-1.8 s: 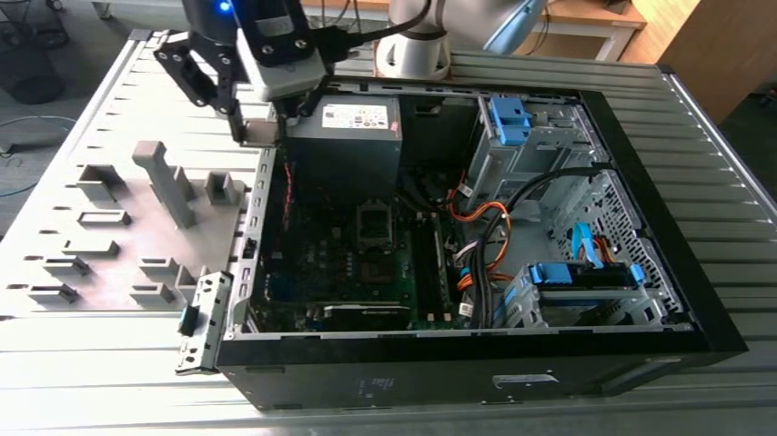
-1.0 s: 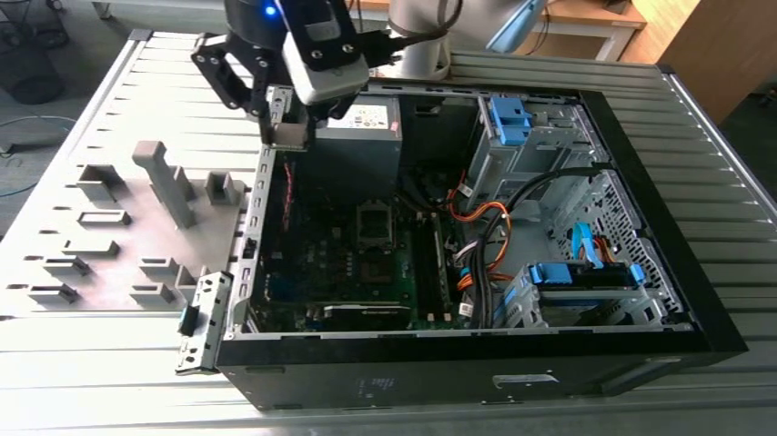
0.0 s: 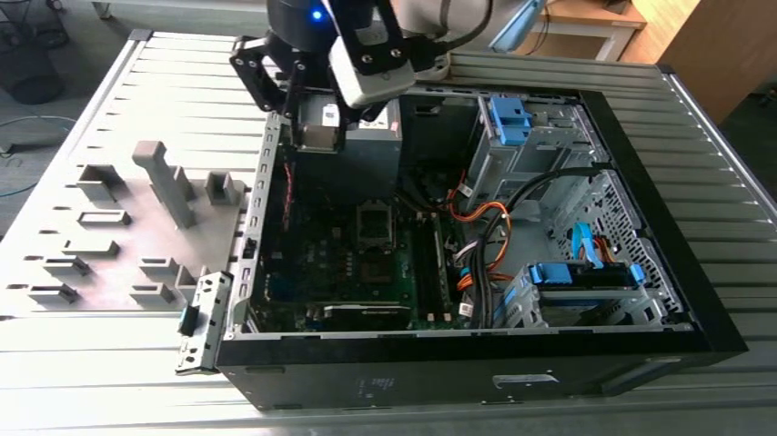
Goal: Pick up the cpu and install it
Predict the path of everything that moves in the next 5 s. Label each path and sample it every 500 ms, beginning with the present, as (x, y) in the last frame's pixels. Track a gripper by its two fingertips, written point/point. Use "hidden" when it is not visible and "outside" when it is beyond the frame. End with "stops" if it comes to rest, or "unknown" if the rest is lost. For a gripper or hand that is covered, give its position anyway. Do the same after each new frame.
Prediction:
square silver CPU chip: (318, 139) (335, 140) (352, 140) (363, 141) (368, 142) (369, 143) (370, 144) (370, 145) stops
gripper: (343, 145)/(305, 143) (358, 146)/(320, 143) (376, 146)/(338, 143) (386, 146)/(349, 144) (389, 147)/(352, 145) (389, 149)/(352, 146) (391, 151)/(354, 148) stops

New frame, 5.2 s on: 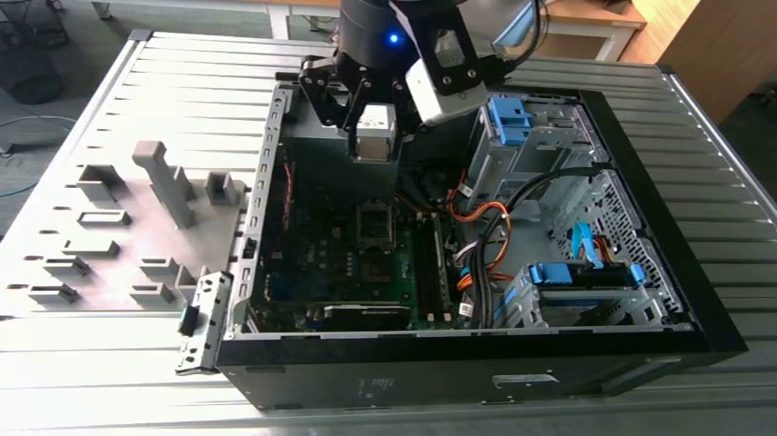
square silver CPU chip: (373, 150) (372, 154) (372, 158) (372, 162) (373, 166) (375, 170) (378, 173) (381, 177) (384, 180) stops
gripper: (393, 154)/(357, 153) (393, 157)/(357, 155) (393, 162)/(357, 161) (392, 168)/(357, 166) (394, 171)/(359, 169) (397, 173)/(363, 171) (402, 175)/(368, 174) (403, 181)/(369, 180) stops

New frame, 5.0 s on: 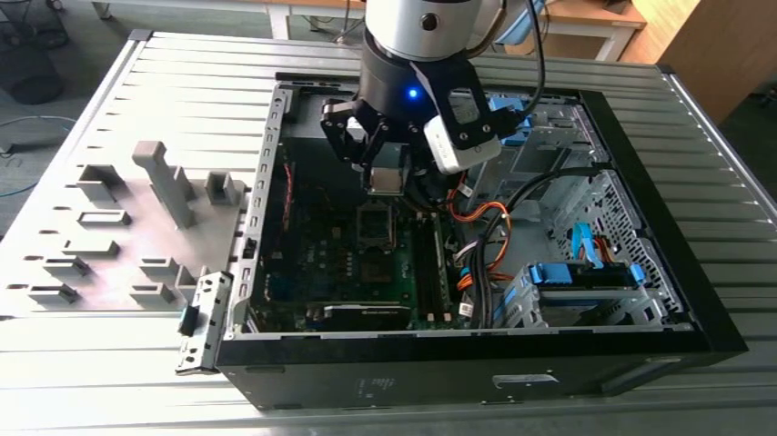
square silver CPU chip: (386, 182) (386, 184) (385, 187) (384, 191) (384, 193) (384, 193) (384, 195) stops
gripper: (407, 186)/(372, 184) (406, 188)/(372, 186) (406, 192)/(372, 190) (405, 196)/(371, 194) (405, 197)/(371, 196) (405, 197)/(371, 196) (405, 199)/(371, 198) (404, 202)/(370, 200) stops

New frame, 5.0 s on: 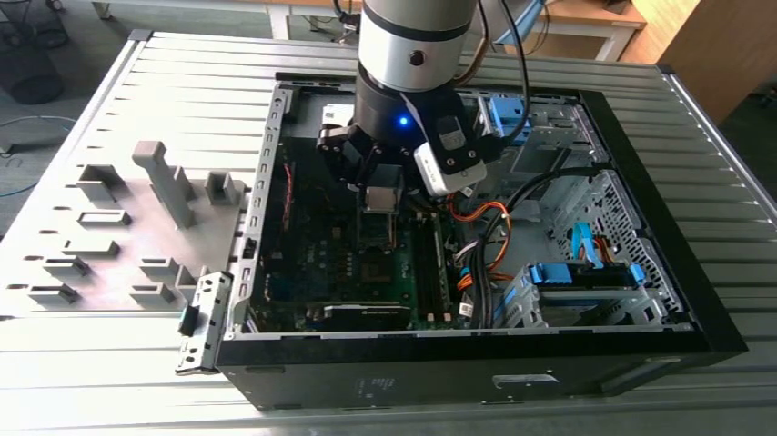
square silver CPU chip: (381, 200) (380, 202) (380, 205) (379, 208) (378, 211) (378, 214) (377, 218) (376, 223) (376, 227) (376, 231) (376, 235)
gripper: (401, 204)/(368, 203) (401, 205)/(368, 204) (401, 208)/(368, 207) (400, 210)/(368, 209) (399, 213)/(367, 212) (399, 219)/(367, 218) (398, 222)/(367, 221) (398, 227)/(367, 226) (398, 233)/(367, 232) (398, 236)/(367, 235) (398, 240)/(367, 238)

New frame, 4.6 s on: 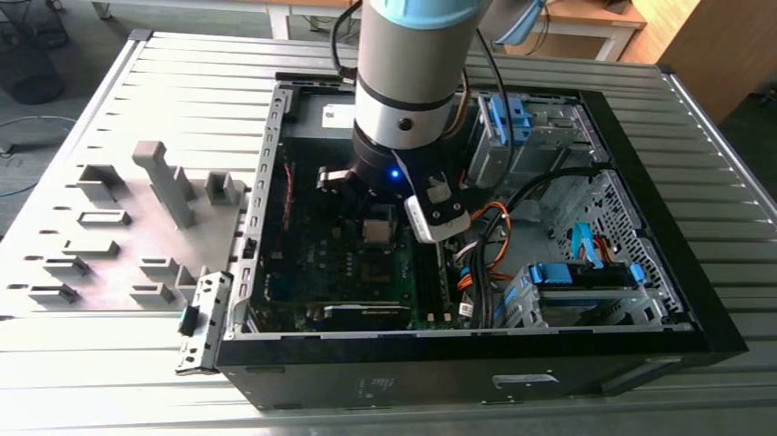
square silver CPU chip: (376, 231) (376, 236) (375, 240) (376, 243) (376, 246) (376, 248) (376, 249) stops
gripper: (398, 237)/(367, 236) (398, 241)/(367, 239) (398, 246)/(367, 244) (398, 248)/(368, 247) (398, 250)/(368, 249) (398, 253)/(368, 252) (398, 253)/(368, 253) (397, 256)/(367, 256) stops

